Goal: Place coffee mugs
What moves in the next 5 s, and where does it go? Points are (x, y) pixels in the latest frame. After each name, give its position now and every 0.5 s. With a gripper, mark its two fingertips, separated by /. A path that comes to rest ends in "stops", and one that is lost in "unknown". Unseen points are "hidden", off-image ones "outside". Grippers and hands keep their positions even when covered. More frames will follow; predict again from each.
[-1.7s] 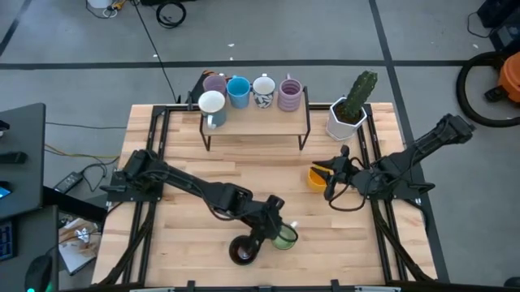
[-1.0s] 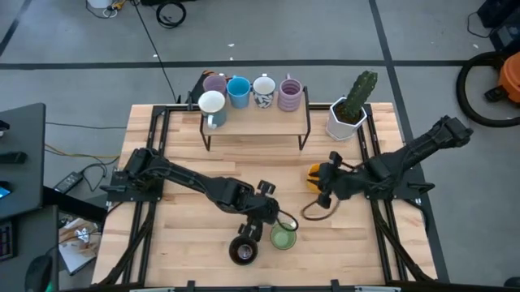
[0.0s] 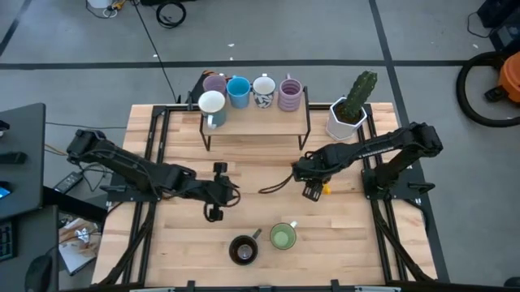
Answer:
yellow mug: (318, 178) (317, 178) (310, 177) (293, 168) (291, 141) (293, 122) (294, 120) (295, 118) stops
robot's right gripper: (313, 186)/(317, 177) (312, 185)/(313, 183) (301, 180)/(302, 179) (291, 170)/(292, 169) (281, 144)/(281, 143) (283, 123)/(284, 122) (285, 121)/(286, 120) (286, 119)/(291, 115) (287, 119)/(293, 113) (303, 121)/(310, 115) (312, 127)/(318, 122)

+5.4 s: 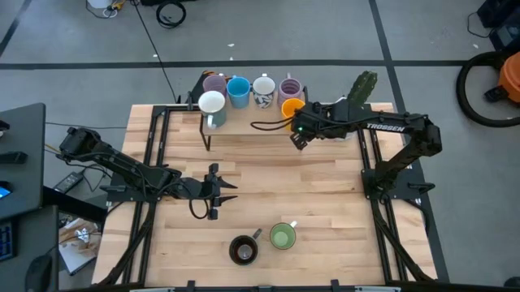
robot's left gripper: (238, 189)/(238, 196) (238, 189)/(238, 196) (238, 189)/(238, 196) (240, 197)/(239, 205) (239, 187)/(240, 194) (234, 226)/(233, 234) (235, 249)/(233, 257) (232, 256)/(229, 264) (238, 256)/(235, 264) (239, 256)/(236, 264) (236, 253)/(233, 260)
robot's right gripper: (305, 129)/(311, 125) (298, 133)/(304, 129) (292, 127)/(298, 121) (296, 156)/(301, 149) (296, 158)/(301, 151) (300, 157)/(305, 151) (276, 173)/(279, 166) (265, 201)/(264, 194) (279, 184)/(277, 176) (287, 174)/(286, 166) (286, 174)/(286, 166)

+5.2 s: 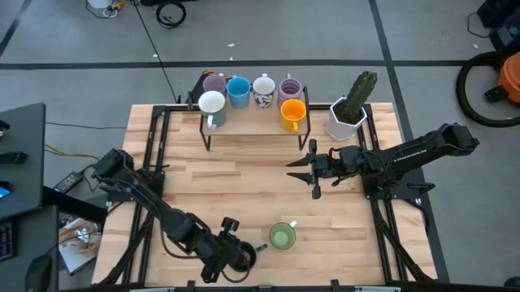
dark gray mug: (243, 256) (243, 256) (243, 256) (239, 242) (235, 228) (234, 215) (242, 202) (250, 188) (252, 186) stops
robot's left gripper: (238, 251)/(235, 259) (234, 263)/(230, 271) (232, 264)/(228, 272) (232, 257)/(227, 264) (229, 253)/(228, 255) (230, 224)/(229, 225) (238, 199)/(237, 200) (247, 196)/(246, 198) (252, 194)/(251, 196) (253, 193)/(251, 197) (262, 183)/(262, 193)
robot's right gripper: (287, 174)/(286, 166) (286, 174)/(286, 167) (287, 175)/(286, 167) (287, 176)/(286, 168) (287, 177)/(286, 170) (287, 180)/(287, 172) (288, 182)/(287, 175) stops

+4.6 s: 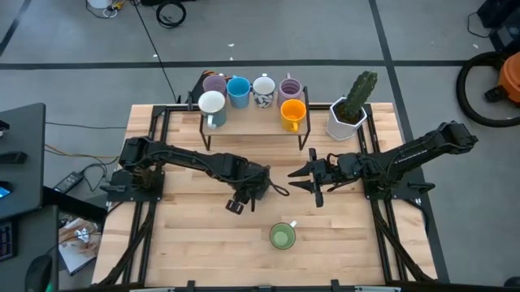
robot's left gripper: (253, 191)/(250, 198) (261, 182)/(263, 192) (267, 183)/(270, 191) (268, 184)/(269, 190) (257, 189)/(257, 190) (244, 191)/(243, 191) (241, 189)/(239, 195) (247, 187)/(249, 195) (254, 185)/(256, 192) (251, 192)/(251, 193) (242, 193)/(241, 195)

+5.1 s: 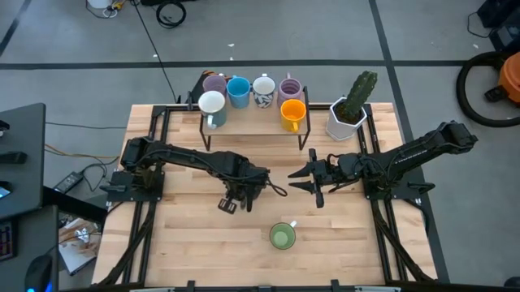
dark gray mug: (245, 186) (239, 192) (239, 191) (240, 191) (240, 188) (240, 169) (239, 141) (238, 117) stops
robot's left gripper: (242, 193)/(241, 195) (241, 195)/(238, 201) (249, 192)/(249, 198) (244, 194)/(244, 201) (245, 196)/(245, 197) (248, 178)/(248, 180) (248, 148)/(248, 149) (245, 126)/(245, 127) (242, 125)/(242, 127) (243, 121)/(244, 125) (245, 119)/(246, 124)

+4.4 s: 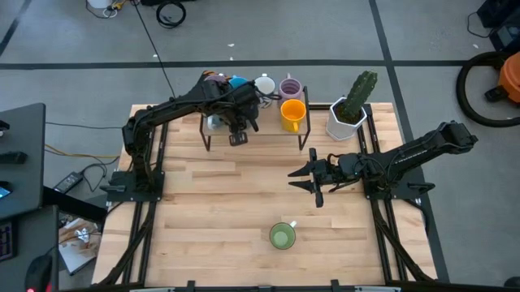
robot's left gripper: (243, 124)/(243, 126) (244, 119)/(245, 124) (245, 113)/(246, 122) (247, 109)/(249, 118) (248, 108)/(250, 117) (243, 104)/(245, 114) (236, 148)/(237, 157) (243, 197)/(242, 205) (242, 211)/(240, 218) stops
robot's right gripper: (288, 183)/(288, 176) (288, 183)/(288, 176) (288, 183)/(288, 176) (288, 183)/(288, 176) (288, 184)/(288, 176) (288, 184)/(288, 177) (288, 184)/(288, 177) (289, 185)/(288, 178) (291, 207)/(290, 200) (299, 224)/(296, 218) (296, 229)/(293, 219)

